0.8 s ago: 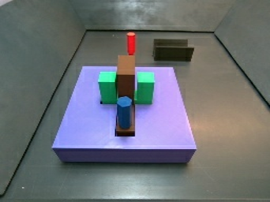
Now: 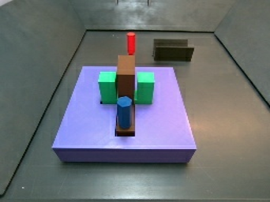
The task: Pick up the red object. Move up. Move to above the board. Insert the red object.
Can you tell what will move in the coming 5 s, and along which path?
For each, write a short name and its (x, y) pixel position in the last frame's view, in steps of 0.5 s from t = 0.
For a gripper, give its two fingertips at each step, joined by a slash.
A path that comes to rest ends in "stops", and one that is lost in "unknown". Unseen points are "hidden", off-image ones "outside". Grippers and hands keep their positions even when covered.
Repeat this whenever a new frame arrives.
red peg: (131, 49) (131, 49) (131, 49) (131, 49) (131, 49) (132, 48) (133, 47) (134, 36) (134, 9) hidden hidden
gripper: (148, 4)/(117, 4) (149, 22)/(119, 21) (148, 36)/(119, 35) (146, 43)/(118, 41) (137, 46)/(125, 45) (138, 46)/(126, 45) (139, 46)/(126, 45) (141, 39)/(128, 38) (143, 6)/(128, 6) outside outside

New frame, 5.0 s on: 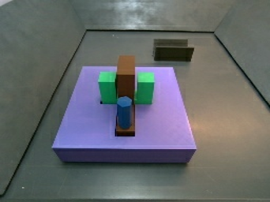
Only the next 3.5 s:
red peg: hidden hidden hidden (132, 24) (131, 37) (129, 49) (129, 56) (129, 61)
gripper: outside outside outside (141, 23)/(122, 21) (138, 37)/(121, 34) (138, 46)/(121, 43) (138, 52)/(122, 49) (137, 63)/(121, 60)

